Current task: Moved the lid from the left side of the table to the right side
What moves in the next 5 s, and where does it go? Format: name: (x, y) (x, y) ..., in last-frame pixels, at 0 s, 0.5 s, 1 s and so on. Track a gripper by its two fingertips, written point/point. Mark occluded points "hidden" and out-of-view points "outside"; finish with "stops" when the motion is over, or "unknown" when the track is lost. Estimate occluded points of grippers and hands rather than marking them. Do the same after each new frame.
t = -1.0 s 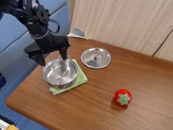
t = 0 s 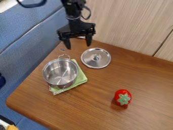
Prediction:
round steel lid: (96, 58) (96, 58) (96, 58) (95, 58) (101, 57) (114, 56) (128, 54) (139, 55) (144, 63) (147, 70) (147, 72)
black robot gripper: (69, 49)/(89, 46) (78, 54)/(96, 51) (84, 60)/(101, 58) (91, 58)/(100, 58) (97, 58)/(105, 58) (110, 57)/(118, 56) (124, 55)/(132, 55) (135, 56)/(144, 55) (139, 63)/(148, 64) (141, 69)/(152, 71) (137, 68)/(156, 71)

